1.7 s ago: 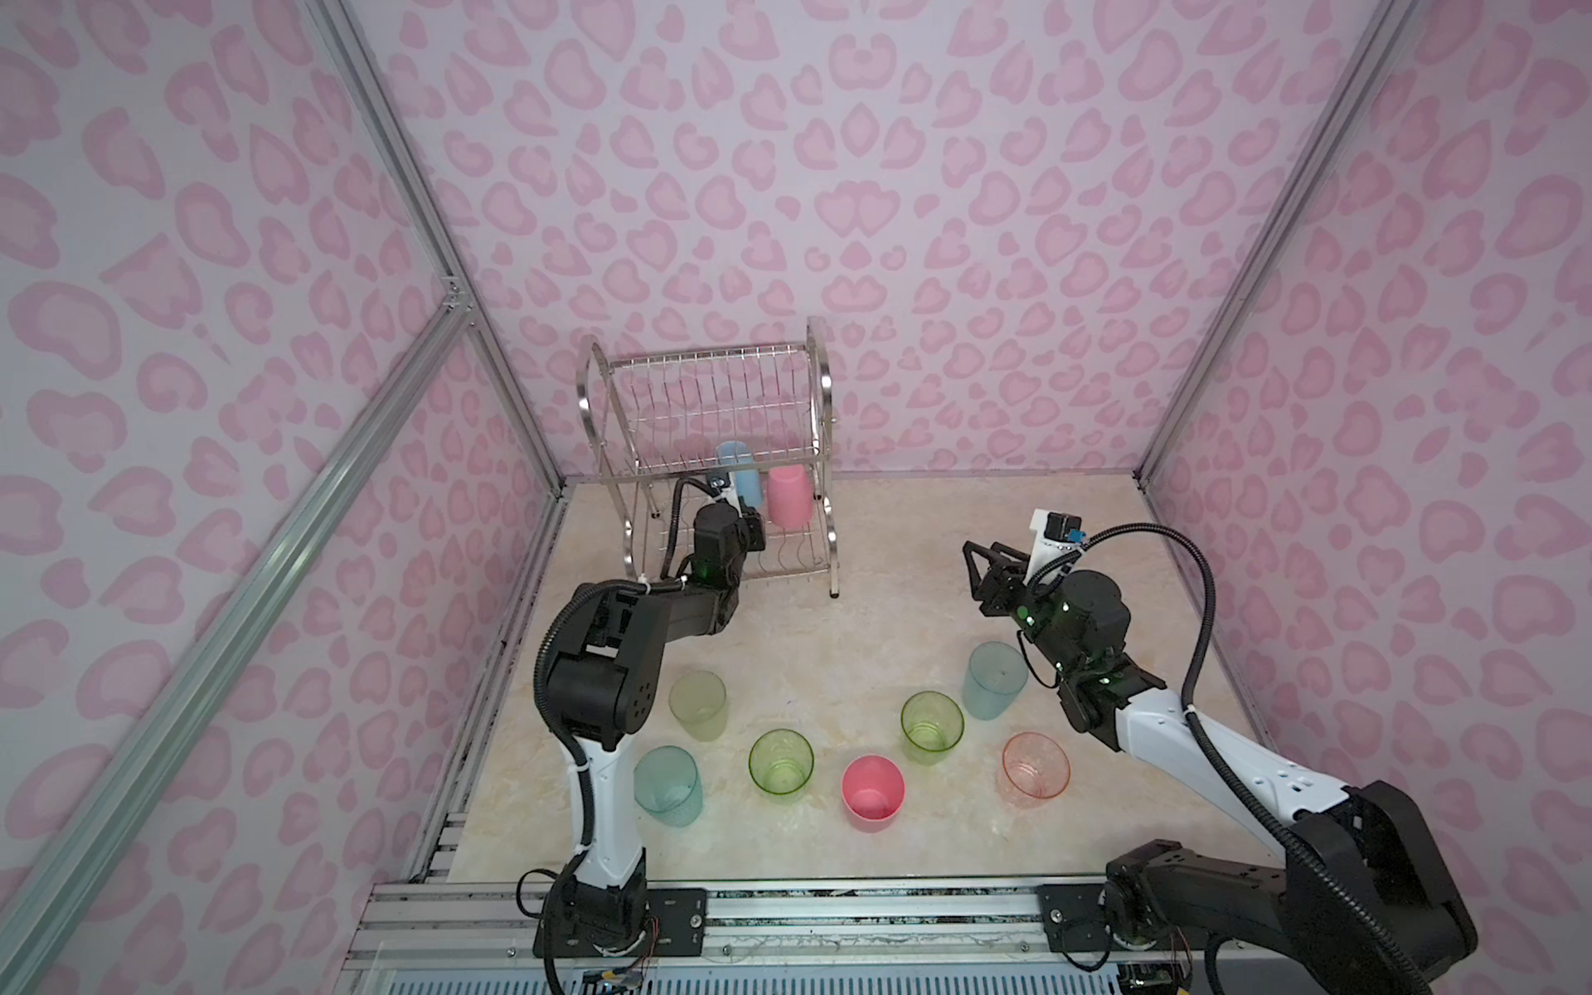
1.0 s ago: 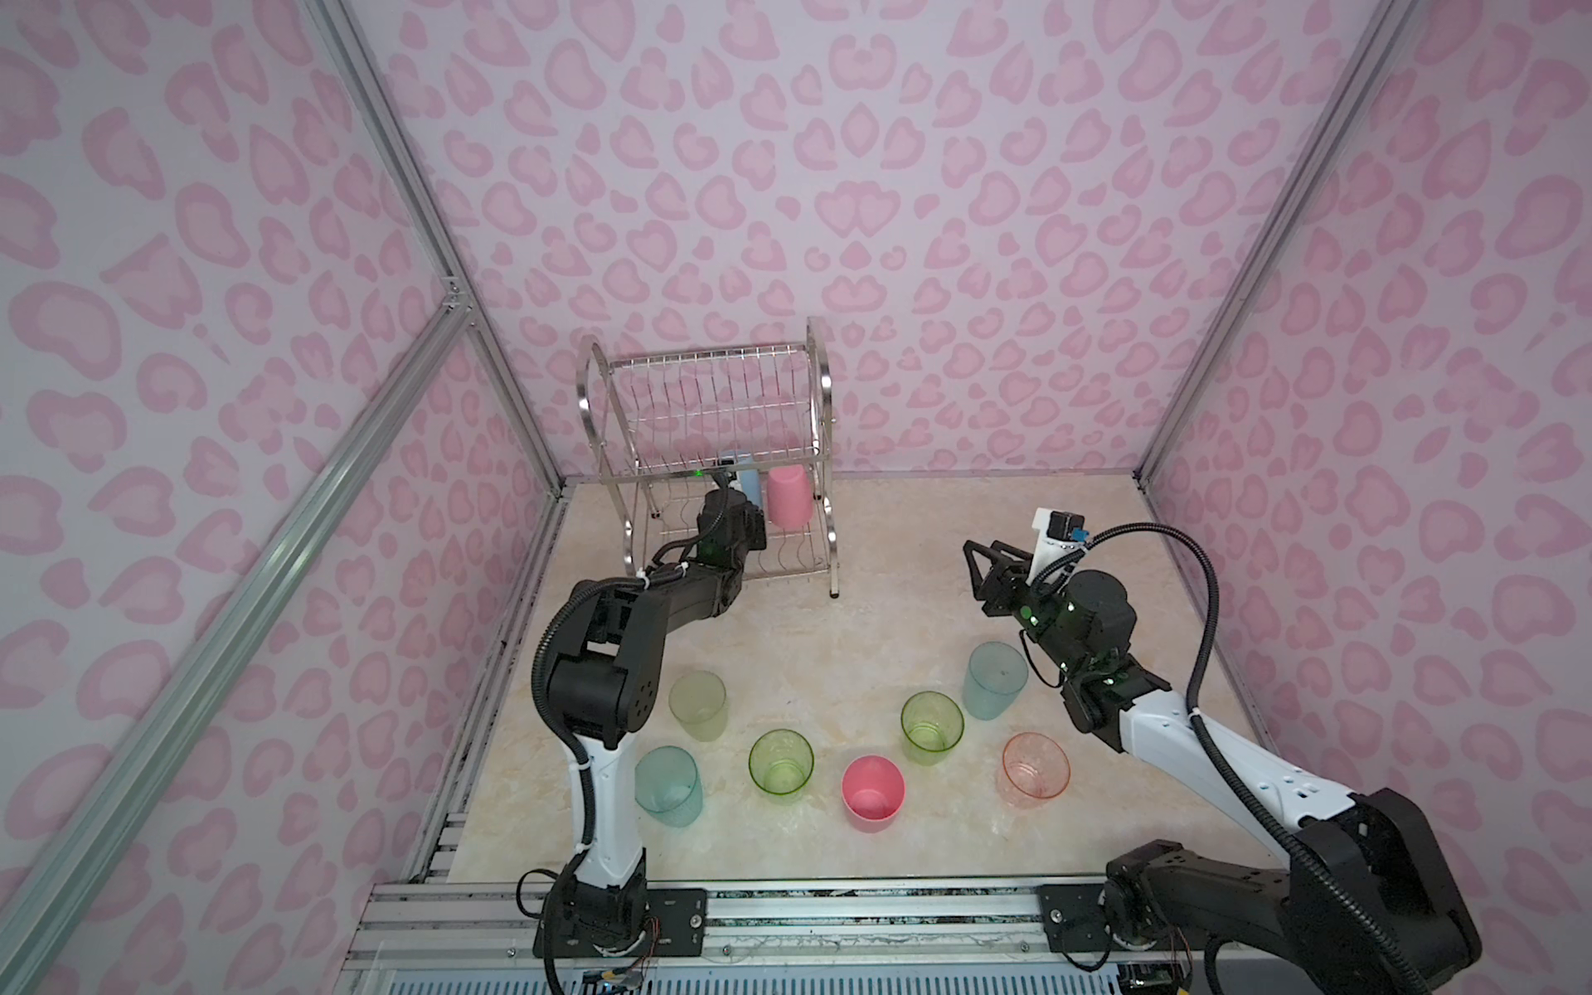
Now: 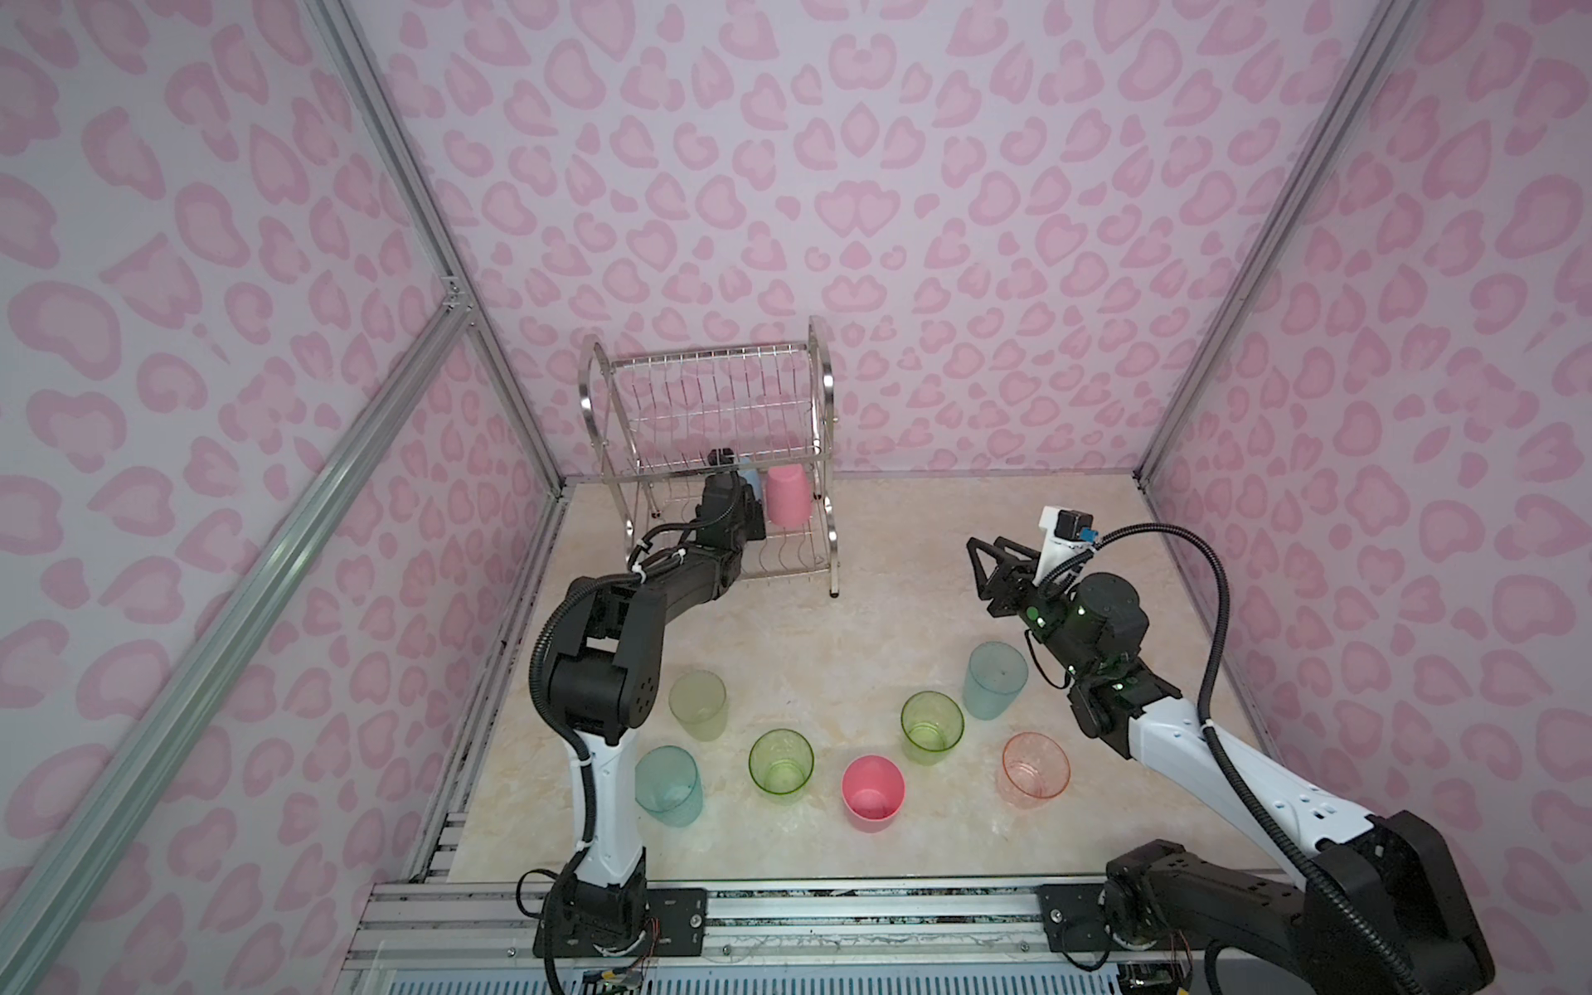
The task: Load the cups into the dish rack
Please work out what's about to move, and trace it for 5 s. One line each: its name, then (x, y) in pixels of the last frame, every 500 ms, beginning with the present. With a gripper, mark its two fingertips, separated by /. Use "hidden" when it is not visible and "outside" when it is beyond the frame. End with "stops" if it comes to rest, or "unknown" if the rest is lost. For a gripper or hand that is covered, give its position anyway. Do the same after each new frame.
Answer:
translucent green cup: (930, 726) (930, 726) (930, 726) (930, 726) (930, 726) hidden hidden hidden (875, 552) (873, 517) (844, 516)
robot's left gripper: (731, 500)/(750, 499) (732, 512)/(759, 510) (725, 540)/(765, 539) (737, 558)/(782, 560) (737, 580)/(783, 583) (734, 592)/(780, 594) (731, 594)/(777, 594) (737, 603)/(785, 603) (748, 604)/(793, 591) (756, 589)/(775, 547) (785, 572)/(789, 524)
robot's right gripper: (971, 541)/(995, 541) (966, 551)/(993, 550) (937, 600)/(969, 591) (921, 685)/(951, 664) (911, 737)/(936, 709) (905, 751)/(921, 729) (909, 745)/(910, 743) (906, 686)/(907, 685) (872, 566)/(873, 566) (874, 528)/(875, 528) (844, 525)/(845, 525)

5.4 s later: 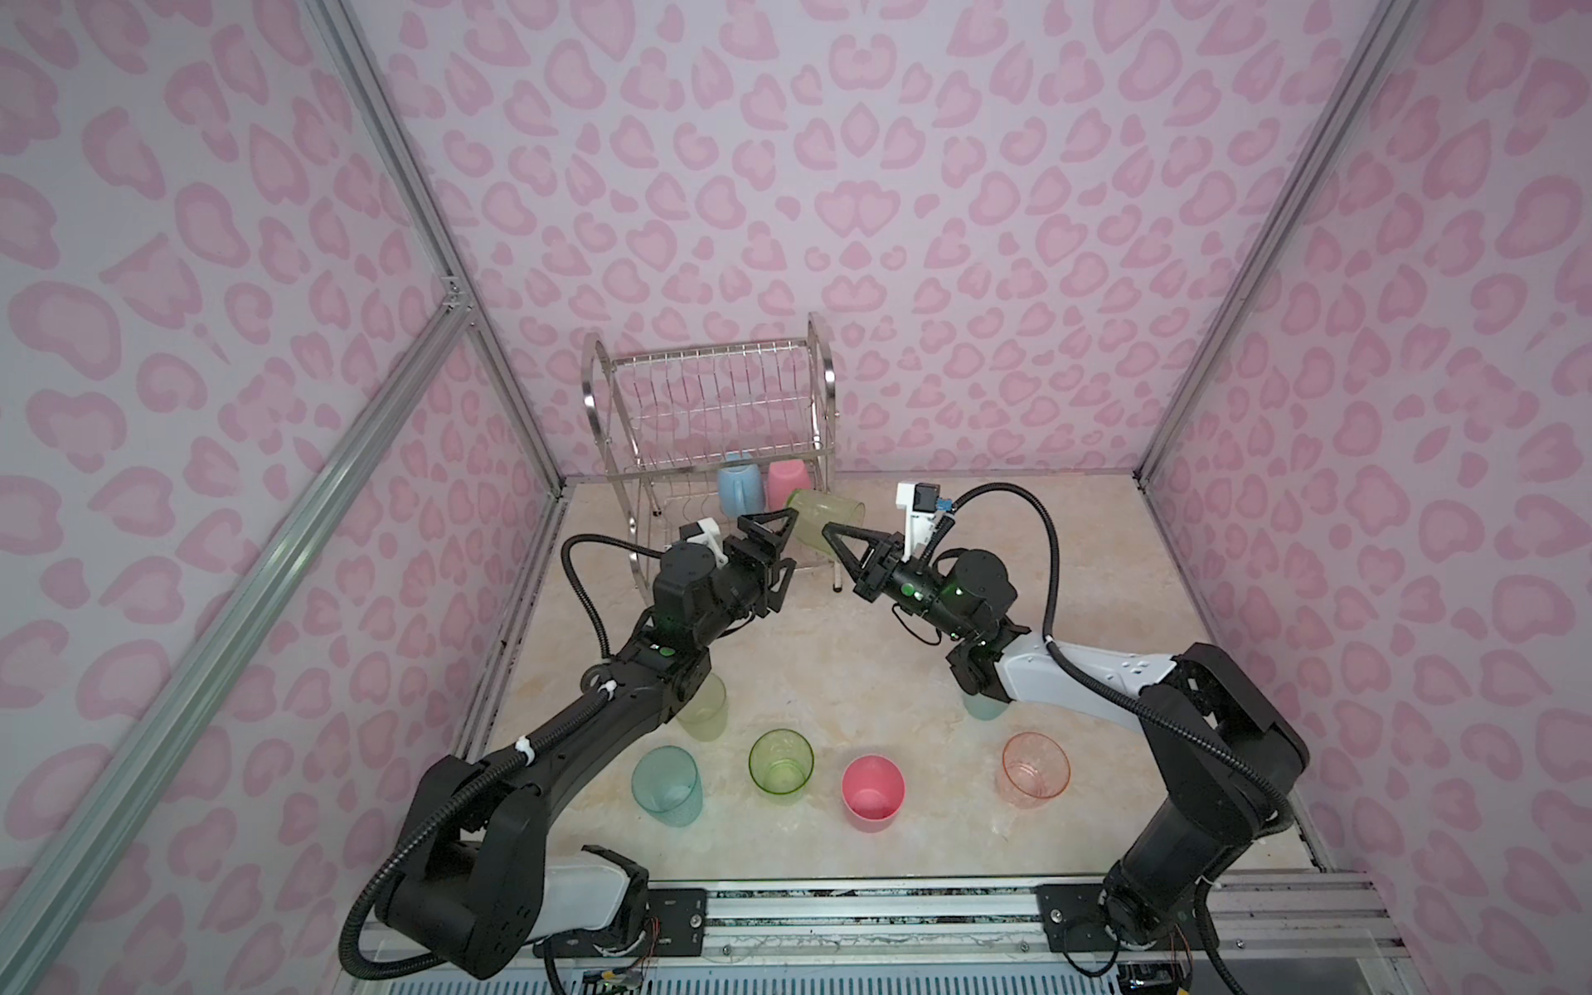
translucent green cup: (826, 520) (811, 532) (806, 535) (806, 535) (793, 535) (731, 550) hidden hidden hidden (696, 500) (696, 496)
robot's left gripper: (794, 560)/(797, 514) (802, 549)/(803, 507) (806, 546)/(807, 506) (807, 543)/(807, 505) (791, 546)/(801, 512) (720, 564)/(763, 543) (672, 560)/(722, 546) (667, 544)/(715, 532) (668, 532)/(714, 521) (661, 519)/(706, 505) (663, 520)/(707, 505)
robot's right gripper: (825, 529)/(825, 528) (809, 542)/(809, 542) (806, 540)/(806, 540) (802, 539)/(802, 539) (807, 553)/(822, 546) (867, 559)/(890, 549) (883, 565)/(907, 554) stops

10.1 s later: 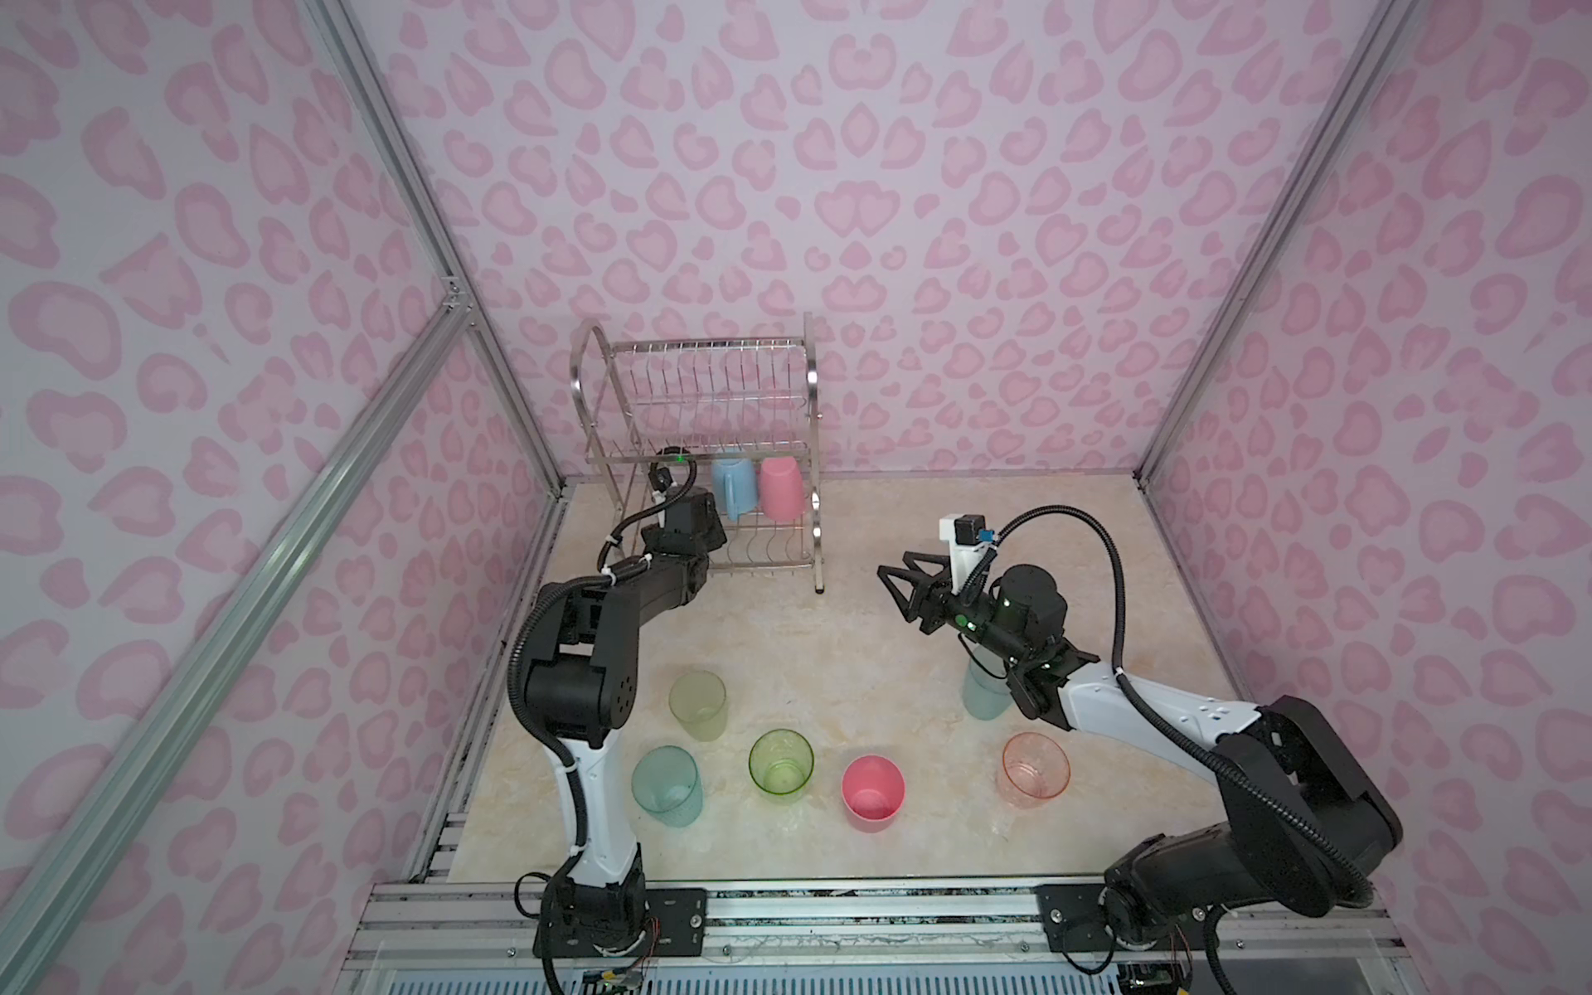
robot's left gripper: (662, 529)/(703, 514) (663, 519)/(703, 504) (668, 502)/(697, 493) (664, 515)/(703, 502) (662, 538)/(707, 523) (661, 555)/(709, 539) (651, 594)/(700, 571) (627, 644)/(676, 617) (628, 681)/(670, 645) stops
robot's right gripper: (880, 569)/(902, 557) (879, 570)/(901, 558) (876, 567)/(899, 555) (874, 567)/(896, 555) (870, 576)/(892, 562) (867, 588)/(890, 572) (824, 623)/(846, 595) (765, 652)/(783, 619) (719, 675)/(735, 642) (708, 698)/(716, 676) (707, 687)/(708, 685)

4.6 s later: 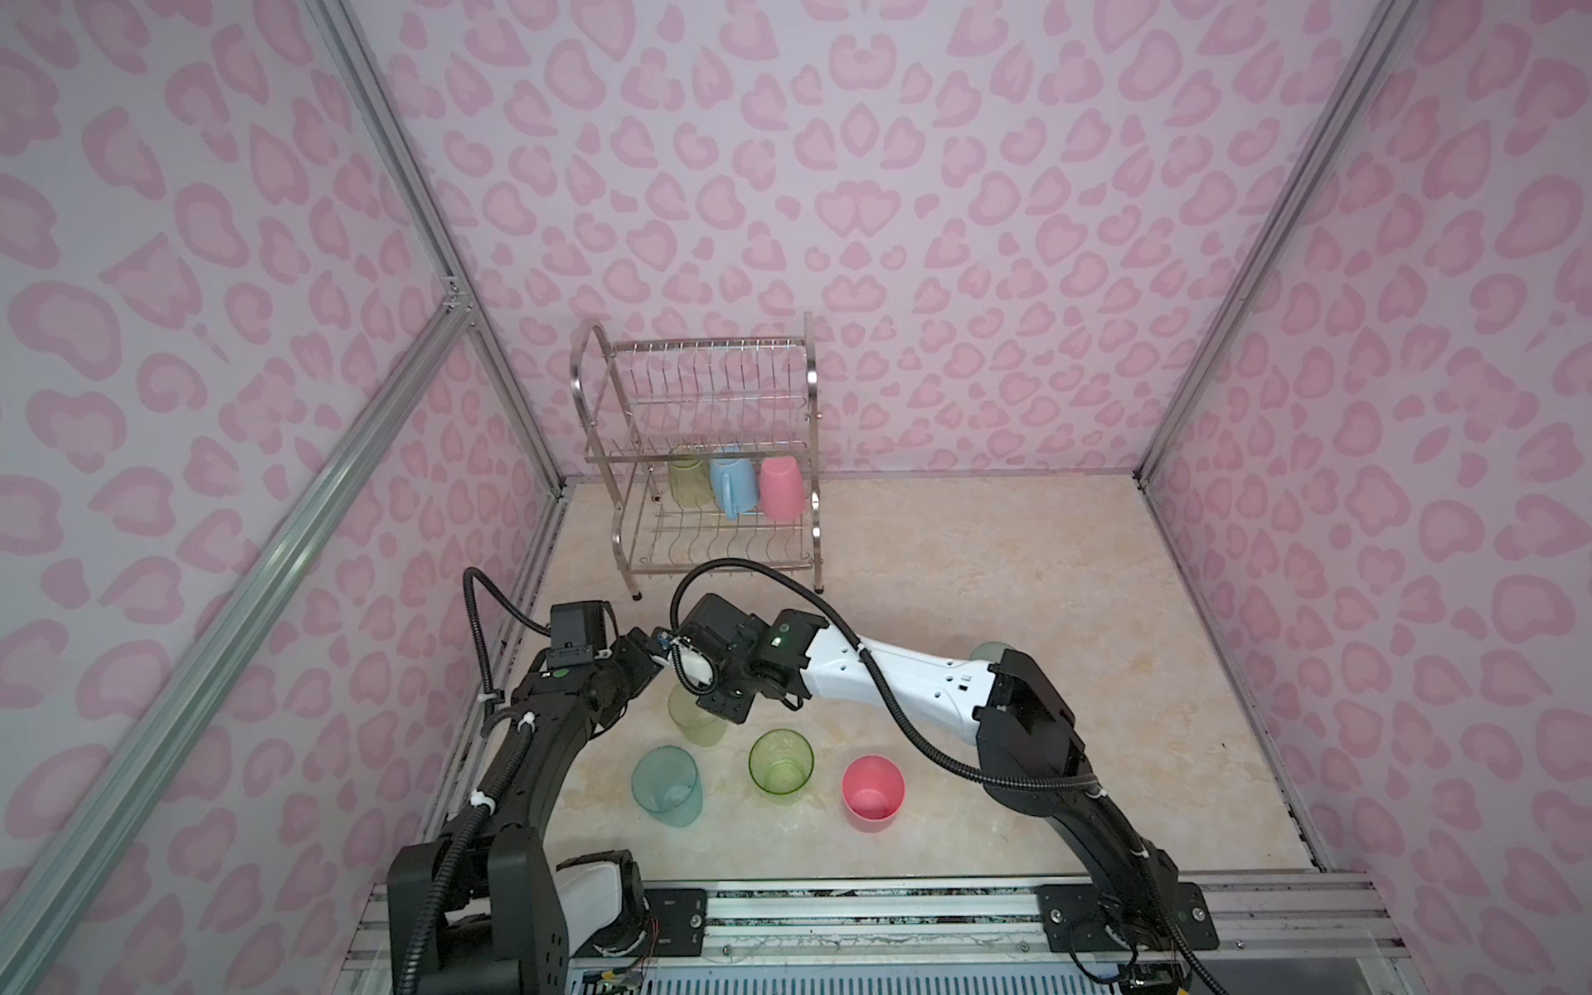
frosted pale yellow-green cup: (699, 709) (706, 706) (733, 652) (752, 592) (749, 566) (736, 562) (722, 562) (717, 564) (710, 567) stops
robot's left gripper: (622, 694)/(658, 652) (625, 692)/(661, 651) (644, 670)/(671, 625) (671, 625)/(679, 577) (692, 591)/(680, 543) (718, 582)/(704, 535) (720, 575)/(703, 529) (718, 570)/(704, 529) (709, 571)/(696, 534) (699, 570)/(688, 534) (693, 571)/(686, 535)
robot's right gripper: (708, 695)/(715, 680) (713, 684)/(714, 682) (747, 625)/(748, 624) (775, 576)/(776, 575) (772, 545)/(773, 544) (756, 546)/(757, 545) (747, 546)/(748, 545) (744, 549)/(745, 548) (740, 550)/(742, 549) (734, 552)/(750, 541) (743, 551)/(764, 538)

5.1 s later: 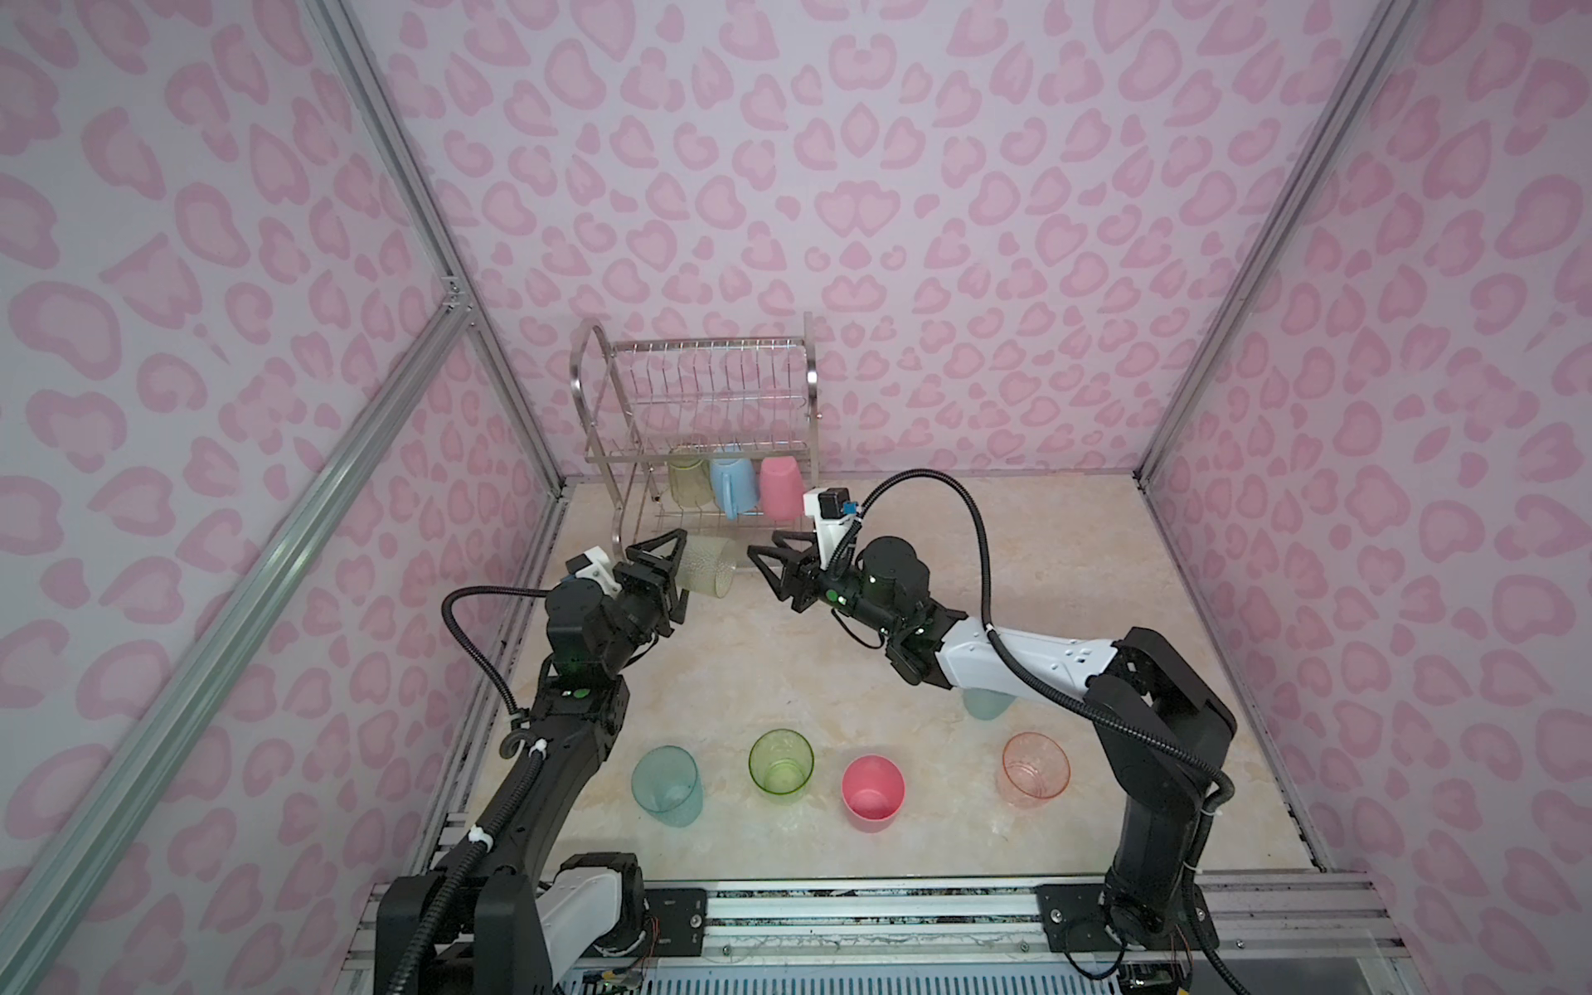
robot's left gripper: (690, 568)/(685, 533) (664, 562)/(674, 529) (677, 552)/(707, 527) (715, 539)/(753, 525) (733, 520)/(774, 514) (740, 511)/(780, 508) (747, 496)/(788, 493) (751, 498)/(791, 498) (758, 495)/(798, 496) (756, 504)/(795, 505) (747, 514)/(797, 517)
robot's right gripper: (750, 549)/(772, 536) (787, 544)/(809, 534) (833, 535)/(856, 527) (876, 537)/(899, 530) (901, 538)/(923, 534) stops

